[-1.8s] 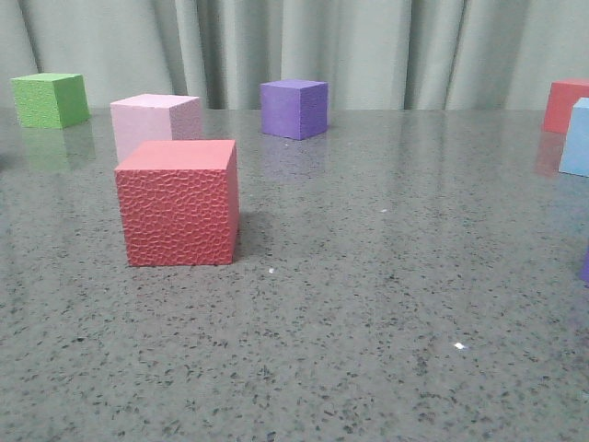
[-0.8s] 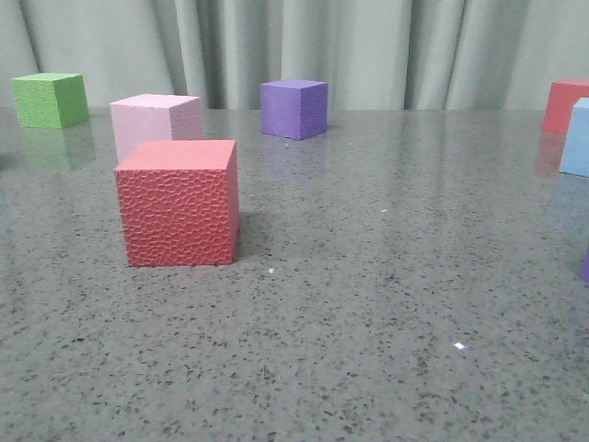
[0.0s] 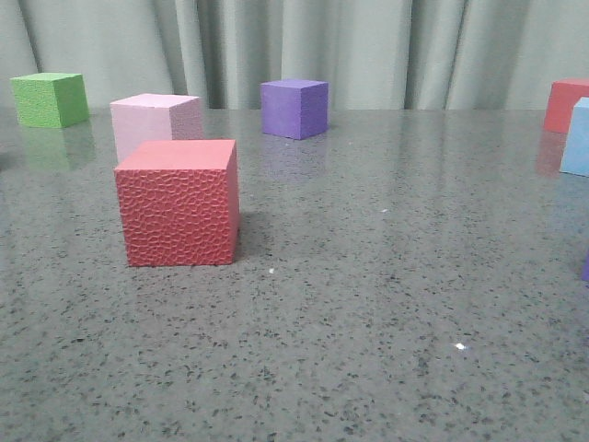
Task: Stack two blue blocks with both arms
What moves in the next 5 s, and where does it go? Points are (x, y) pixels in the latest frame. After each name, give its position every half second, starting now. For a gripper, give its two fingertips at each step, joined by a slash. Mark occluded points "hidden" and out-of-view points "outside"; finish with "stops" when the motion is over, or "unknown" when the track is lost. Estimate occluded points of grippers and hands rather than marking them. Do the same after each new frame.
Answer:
robot's right gripper: outside outside outside outside outside outside outside outside (585, 90)/outside (570, 134)/outside (576, 134)/outside

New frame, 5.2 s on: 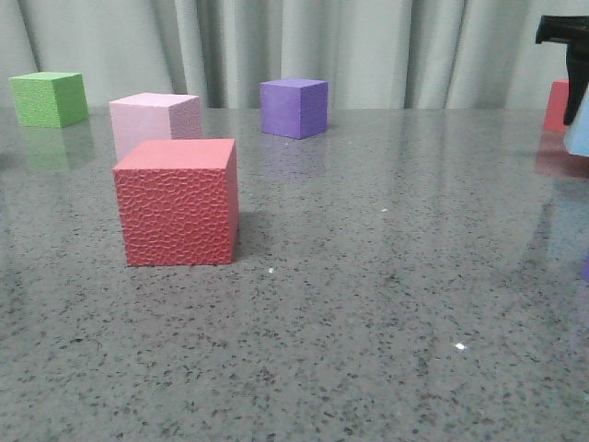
light blue block: (587, 119) (488, 55) (381, 84) (350, 130) (346, 141) stops
robot's right gripper: (574, 118)/outside (437, 40)/(492, 49) (335, 90)/(386, 98) (316, 122)/(365, 129) (308, 119)/(371, 129) (307, 90)/(373, 100) outside outside outside outside outside

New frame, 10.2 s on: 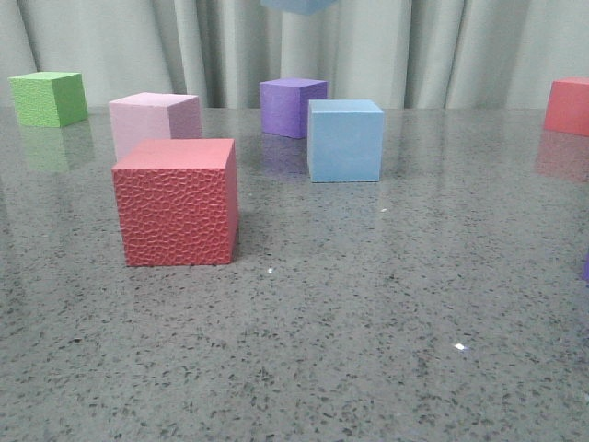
light blue block: (299, 0) (312, 6) (330, 4) (341, 36) (345, 45) (347, 49) (348, 59) (347, 62) stops
robot's left gripper: outside outside outside outside/(339, 6) outside/(340, 9) outside/(342, 10) (336, 13)/(343, 29) (335, 15)/(341, 32) (335, 18)/(340, 36) stops

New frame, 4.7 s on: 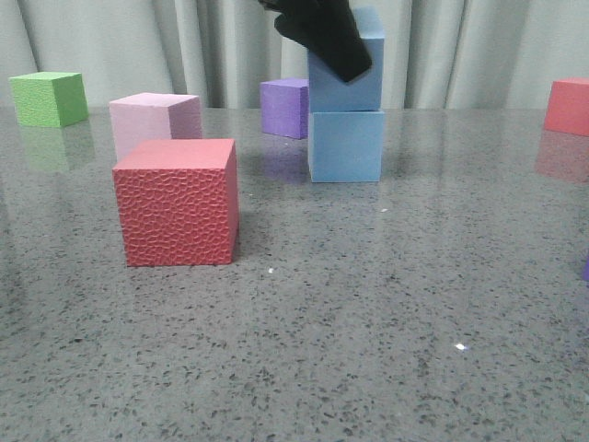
robot's left gripper: (336, 22)/(340, 39) (335, 20)/(340, 40) (335, 20)/(341, 47) (336, 8)/(345, 43) outside/(346, 26) outside outside outside outside outside outside

